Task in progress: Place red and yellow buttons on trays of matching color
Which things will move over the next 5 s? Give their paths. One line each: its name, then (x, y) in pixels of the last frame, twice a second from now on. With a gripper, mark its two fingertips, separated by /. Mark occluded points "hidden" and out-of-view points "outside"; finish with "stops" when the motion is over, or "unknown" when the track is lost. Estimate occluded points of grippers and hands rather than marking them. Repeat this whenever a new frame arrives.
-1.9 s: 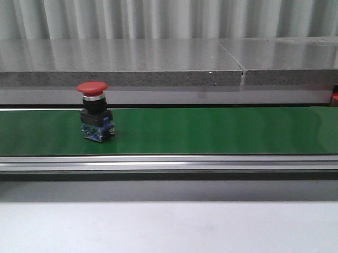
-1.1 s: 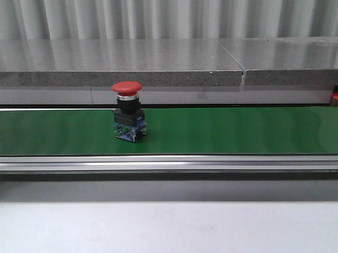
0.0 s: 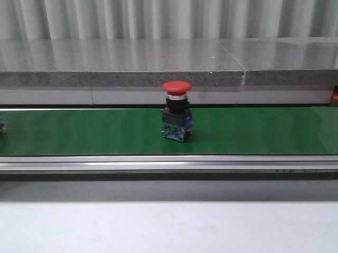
red mushroom push button: (177, 111) (199, 111) (221, 111) (241, 111) (263, 110) (280, 109) hidden hidden hidden hidden hidden
yellow mushroom push button: (0, 112) (11, 111) (23, 111) (43, 111) (64, 110) (84, 110) (106, 110) (126, 110) (146, 109) (167, 109) (188, 109)

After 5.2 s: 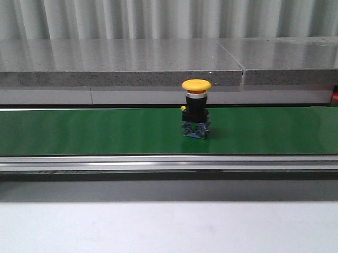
yellow mushroom push button: (196, 109) (217, 109) (236, 109) (257, 109) (279, 108) (300, 108) (321, 108) (337, 108) hidden hidden hidden

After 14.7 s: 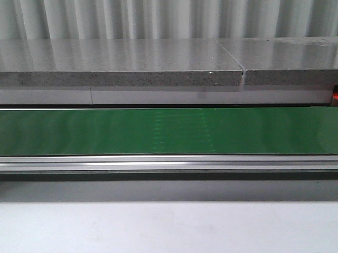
red mushroom push button: hidden hidden hidden hidden (5, 112) (26, 112) (48, 111) (70, 111) (89, 111) (110, 110) (132, 110)

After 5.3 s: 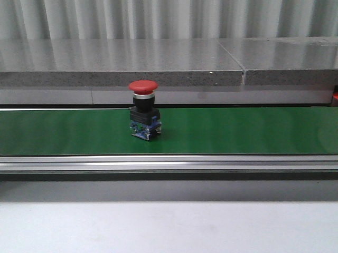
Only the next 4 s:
red mushroom push button: (145, 110) (167, 110) (186, 110) (207, 110) (228, 110) (250, 109) (272, 109) (292, 109) hidden
yellow mushroom push button: hidden hidden hidden (0, 111) (16, 111) (37, 110) (58, 110) (78, 110) (98, 109)
black robot gripper: outside outside outside outside outside outside (280, 109)/(331, 94) (283, 112)/(311, 102) outside

